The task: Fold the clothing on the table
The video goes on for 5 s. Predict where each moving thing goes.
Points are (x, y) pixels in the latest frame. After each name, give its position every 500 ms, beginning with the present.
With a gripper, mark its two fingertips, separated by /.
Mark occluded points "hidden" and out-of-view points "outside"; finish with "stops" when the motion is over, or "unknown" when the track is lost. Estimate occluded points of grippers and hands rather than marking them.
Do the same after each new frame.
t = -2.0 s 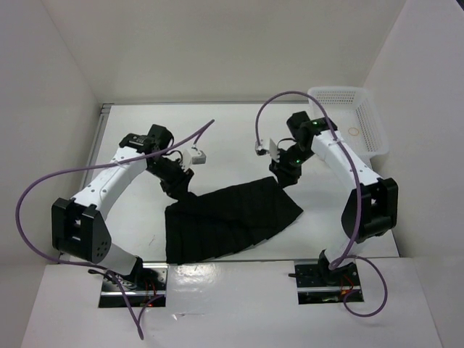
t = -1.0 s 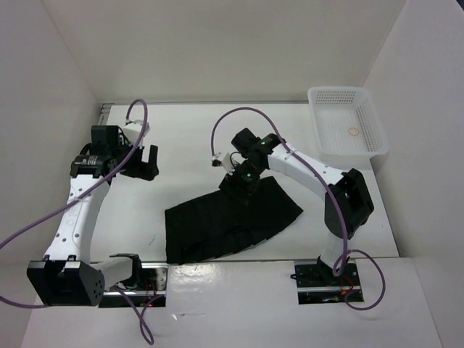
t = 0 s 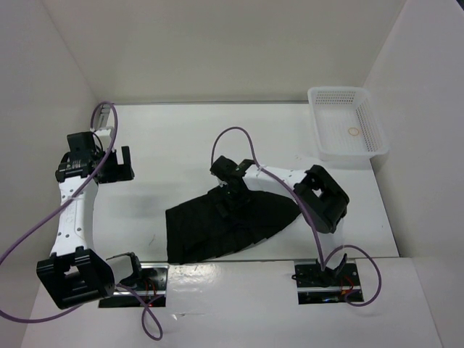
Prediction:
black pleated skirt: (226, 221) (213, 204) (224, 172) (229, 167) (229, 167) (229, 167) (229, 167) (228, 171) (226, 177) (221, 183) (219, 184)
robot's left gripper: (106, 177)/(133, 174) (103, 177)/(130, 173) (103, 177)/(130, 173) (136, 151)/(156, 154) (161, 157)/(174, 158) (168, 152)/(179, 153) (176, 155)/(185, 156) (179, 167)/(180, 167) (175, 179)/(175, 179) (170, 183)/(170, 183) (167, 180)/(167, 180)
robot's right gripper: (225, 217)/(245, 205) (212, 195)/(232, 185) (224, 162)/(244, 156) (222, 134)/(240, 122) (277, 160)/(292, 152) (289, 155)/(304, 147) (289, 156)/(304, 147) (288, 162)/(302, 154) (278, 163)/(290, 159) (273, 158)/(286, 151) (263, 166)/(274, 159)

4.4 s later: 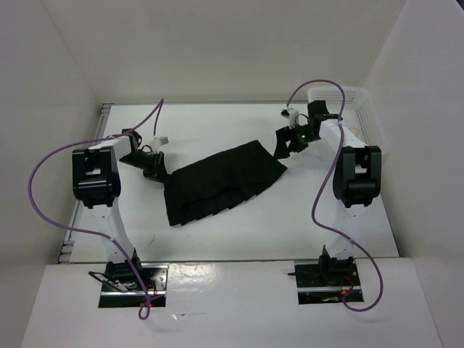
black pleated skirt: (221, 183) (219, 184) (217, 186) (217, 186) (221, 177) (226, 169) (220, 170) (217, 170) (209, 180) (211, 180) (217, 176)
robot's left gripper: (170, 183)/(170, 183) (168, 180)/(168, 180) (167, 181)/(167, 181) (167, 181)/(167, 181) (168, 181)/(168, 181) (178, 178)/(178, 178) (182, 177)/(182, 177) stops
robot's right gripper: (274, 158)/(286, 151) (266, 164)/(277, 158) (250, 175)/(258, 169) (254, 178)/(257, 176) (259, 170)/(259, 170) (261, 145)/(261, 145) (246, 142)/(246, 142) (230, 133)/(230, 133) (204, 168)/(204, 168) (212, 166)/(212, 166) (250, 132)/(250, 132)

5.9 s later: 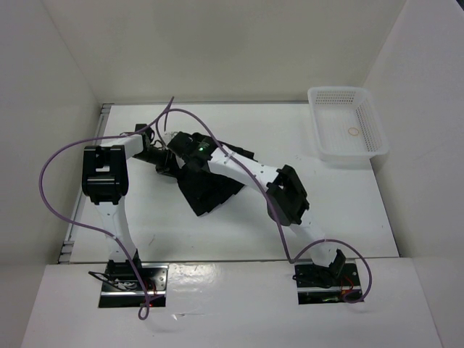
robot's left gripper: (183, 177)/(183, 177) (183, 177)/(183, 177) (183, 177)/(183, 177) (182, 177)/(182, 177) (144, 166)/(160, 165) (157, 135)/(171, 141) (201, 160)/(208, 164) (193, 185)/(195, 182) (174, 126)/(183, 140) (108, 174)/(135, 174) (89, 177)/(118, 174)
robot's right gripper: (216, 155)/(216, 155) (205, 174)/(205, 174) (193, 180)/(195, 176) (183, 201)/(189, 183) (207, 177)/(213, 157) (279, 172)/(294, 157) (311, 175)/(333, 166) (319, 174)/(341, 168) (323, 171)/(348, 166) (328, 167)/(355, 167) (331, 165)/(359, 163)

